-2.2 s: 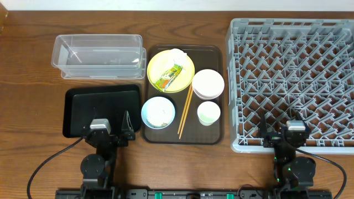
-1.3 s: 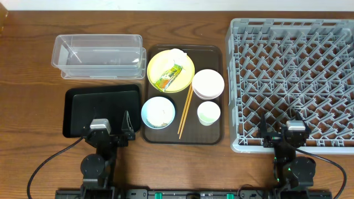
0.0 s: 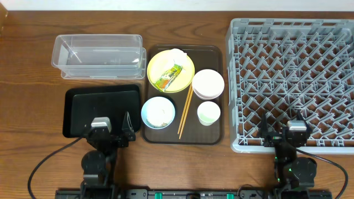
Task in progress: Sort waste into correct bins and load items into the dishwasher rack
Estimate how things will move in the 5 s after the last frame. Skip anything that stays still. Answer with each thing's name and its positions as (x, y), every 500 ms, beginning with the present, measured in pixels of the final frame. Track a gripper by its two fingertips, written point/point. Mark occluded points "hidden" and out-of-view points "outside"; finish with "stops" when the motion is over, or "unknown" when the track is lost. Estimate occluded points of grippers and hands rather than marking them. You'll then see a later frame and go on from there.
green snack wrapper: (169, 77) (169, 77) (169, 77) (169, 77) (169, 77) (169, 77) (168, 78) (168, 78) hidden (124, 62) (123, 60)
robot's left gripper: (99, 115)/(127, 113) (98, 100)/(126, 97) (105, 98)/(133, 95) (114, 69)/(141, 69) (148, 56)/(172, 64) (162, 74)/(180, 82) (169, 79)/(175, 82) (169, 66)/(171, 66) (133, 38)/(134, 38) (113, 42)/(123, 43) (139, 35)/(158, 40)
robot's right gripper: (264, 112)/(296, 112) (268, 97)/(302, 97) (266, 85)/(299, 83) stops

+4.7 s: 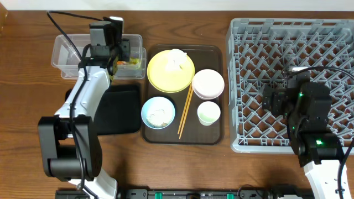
crumpled white tissue: (176, 58) (176, 58) (177, 59) (178, 60) (173, 58) (140, 47) hidden (116, 55) stops
robot's left gripper: (115, 41)/(128, 43) (156, 32)/(175, 39) (163, 54)/(181, 61) (170, 62)/(179, 66) (172, 56)/(172, 56) (131, 42)/(131, 42) (108, 46)/(124, 47) (120, 76)/(144, 73) (155, 98)/(176, 100) (169, 112)/(180, 115) (171, 115)/(176, 116)

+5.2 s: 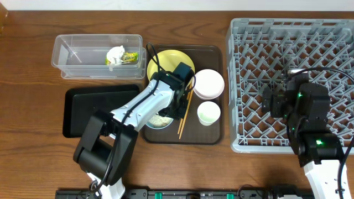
light blue bowl: (158, 113) (158, 113) (158, 113) (146, 105) (134, 98) (124, 92) (119, 89) (113, 86) (110, 95) (113, 85) (112, 86)
white rice: (159, 117) (159, 117) (159, 117) (146, 110) (133, 105) (119, 101) (118, 105) (117, 109) stops
robot's left gripper: (170, 114)/(176, 116) (174, 118)/(179, 120) (173, 120)/(174, 120) (169, 115)/(169, 115) (140, 95)/(141, 95) (127, 85)/(127, 84) (115, 78)/(115, 77) (107, 77)/(107, 76) (109, 86)/(109, 86) (108, 77)/(108, 77) (105, 77)/(105, 77)

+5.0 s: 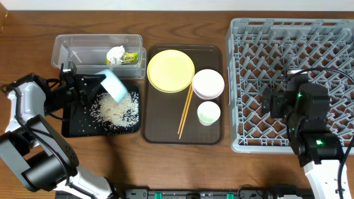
light blue bowl: (112, 86) (111, 87) (110, 87) (110, 87) (112, 87) (117, 89) (149, 103) (160, 104) (163, 104) stops
robot's left gripper: (105, 77)/(105, 77) (105, 79)/(105, 79) (105, 79)/(105, 79) (105, 79)/(105, 79) (104, 77)/(104, 77) (116, 83)/(116, 82) (166, 106)/(166, 106) (171, 109)/(173, 110) (165, 100)/(180, 108) (183, 98)/(199, 108) (195, 109)/(203, 115)

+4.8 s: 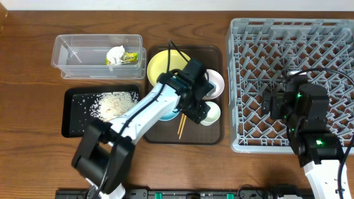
white cup: (209, 113) (205, 118) (201, 84) (197, 50) (212, 55) (216, 59) (218, 62) (221, 62) (221, 61) (227, 57) (245, 62)
robot's left gripper: (192, 108)/(205, 118) (199, 111)/(200, 112) (198, 105)/(199, 105) (187, 50)/(188, 50) (202, 57)/(202, 56) (206, 61)/(206, 60) (208, 64)/(209, 64) (210, 65)/(210, 65) (208, 67)/(209, 66) (188, 72)/(189, 71) (160, 79)/(163, 78)
robot's right gripper: (265, 92)/(297, 90) (265, 92)/(297, 91) (263, 89)/(295, 87) (233, 81)/(256, 71) (219, 77)/(232, 57) (219, 78)/(229, 52) (220, 77)/(229, 53) (221, 75)/(227, 57) (220, 76)/(226, 60) (226, 65)/(237, 55) (242, 69)/(255, 62)

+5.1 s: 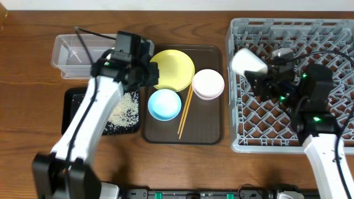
white cup: (248, 64) (283, 76) (296, 95) (305, 113) (299, 114) (294, 118) stops
pale pink bowl: (208, 85) (208, 85) (208, 85) (208, 85) (208, 85) (208, 85) (208, 85) (208, 85) (208, 85) (205, 94) (202, 97)
robot's left gripper: (154, 75)/(156, 75) (145, 70)/(149, 70) (145, 71)/(149, 71) (145, 71)/(149, 71) (145, 71)/(149, 71) (141, 74)/(152, 74) (129, 84)/(143, 84) (113, 86)/(127, 83) stops
robot's right gripper: (248, 72)/(261, 67) (281, 81)/(298, 81) (294, 94)/(311, 99) (303, 109)/(320, 116) (296, 107)/(312, 114) (291, 105)/(312, 115) (273, 54)/(293, 55) (210, 62)/(223, 53) (200, 77)/(210, 67) (205, 91)/(211, 85) (208, 89)/(209, 88)

